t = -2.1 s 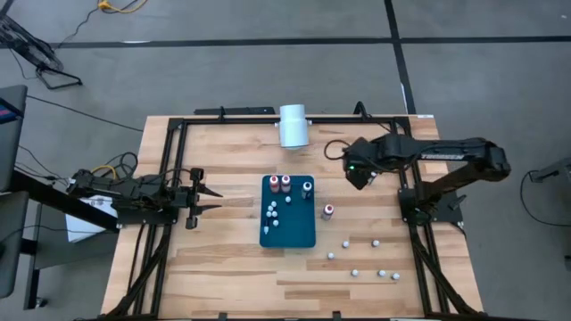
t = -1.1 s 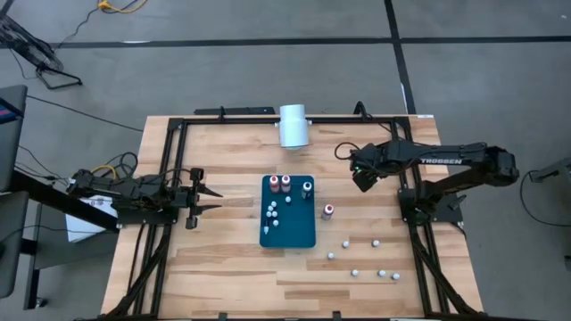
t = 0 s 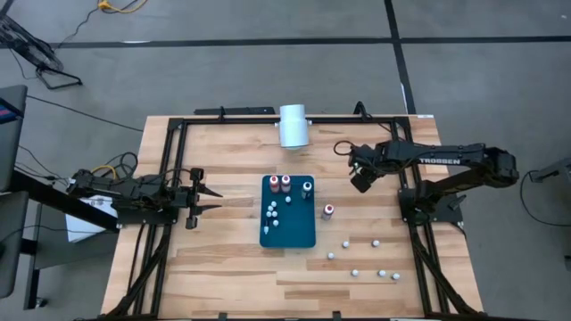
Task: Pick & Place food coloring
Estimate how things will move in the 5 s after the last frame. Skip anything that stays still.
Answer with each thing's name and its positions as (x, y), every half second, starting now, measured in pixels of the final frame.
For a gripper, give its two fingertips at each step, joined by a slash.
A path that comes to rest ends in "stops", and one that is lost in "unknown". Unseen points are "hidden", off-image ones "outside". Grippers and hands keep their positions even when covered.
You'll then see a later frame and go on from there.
robot's right gripper: (367, 173)/(371, 169) (357, 171)/(360, 167) (347, 165)/(350, 160) (330, 163)/(332, 157) (313, 168)/(314, 162) (302, 190)/(303, 183) (296, 197)/(296, 190) (297, 197)/(297, 190) (297, 193)/(297, 187) (297, 189)/(297, 181) (297, 189)/(297, 181)

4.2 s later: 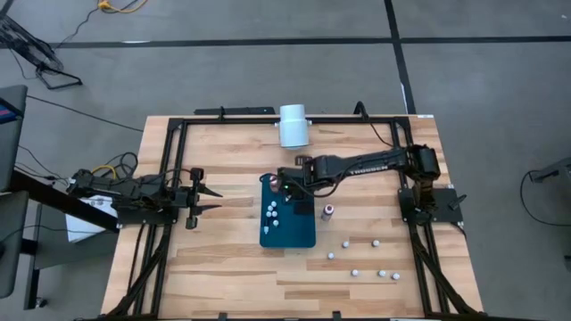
robot's right gripper: (296, 190)/(296, 184) (297, 190)/(297, 181) (297, 184)/(298, 176) (300, 179)/(300, 169) (321, 183)/(324, 171) (330, 206)/(338, 194) (329, 217)/(334, 203) (330, 212)/(333, 198) (331, 214)/(333, 201) (328, 214)/(328, 201) (327, 211)/(327, 205)

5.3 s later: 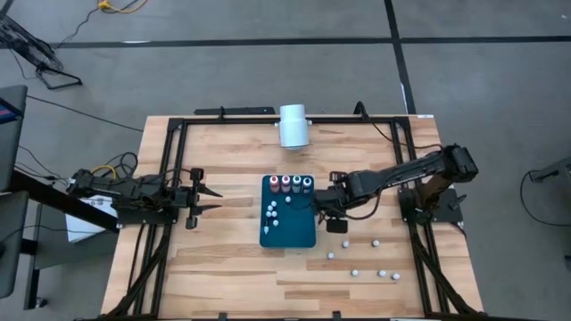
pink food coloring bottle: (327, 211) hidden hidden hidden hidden hidden hidden hidden hidden (306, 194) (306, 194)
robot's right gripper: (330, 207)/(331, 201) (328, 195)/(329, 189) (314, 199)/(314, 192) (306, 202)/(305, 195) (307, 201)/(307, 194) (307, 198)/(306, 192) (309, 201)/(308, 190) (314, 202)/(314, 188) (335, 205)/(343, 193) (338, 225)/(348, 214) (362, 238)/(375, 231)

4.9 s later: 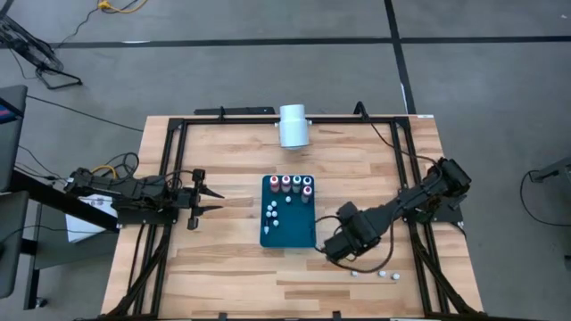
robot's right gripper: (355, 236)/(368, 227) (369, 243)/(382, 236) (371, 243)/(383, 237) (371, 245)/(381, 241) (373, 243)/(377, 241) (363, 243)/(366, 241) (352, 231)/(355, 228) (340, 217)/(342, 214) (331, 209)/(333, 205) (311, 206)/(312, 203) (304, 210)/(304, 206)

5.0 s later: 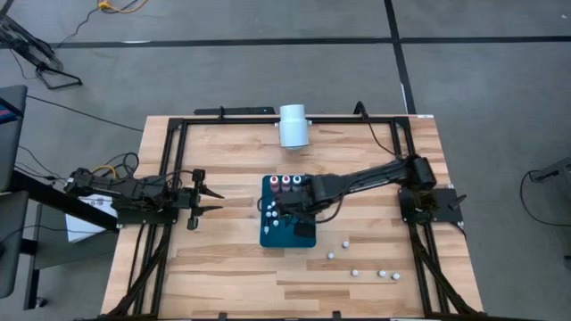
robot's right gripper: (304, 210)/(304, 206) (304, 213)/(305, 209) (307, 214)/(308, 211) (307, 215)/(308, 209) (307, 215)/(308, 209) (313, 210)/(314, 204) (335, 214)/(338, 207) (349, 229)/(359, 219) (346, 248)/(354, 239) (343, 246)/(350, 237) (344, 245)/(350, 238)

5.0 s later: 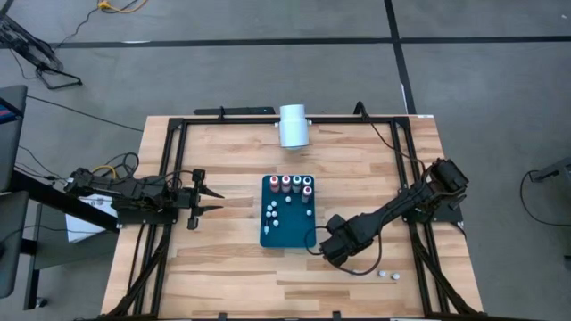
robot's right gripper: (344, 245)/(350, 238) (344, 243)/(346, 241) (335, 228)/(337, 225) (314, 211)/(315, 208) (296, 209)/(297, 206) (294, 209)/(295, 206) (292, 207)/(293, 204) (294, 209)/(295, 206) stops

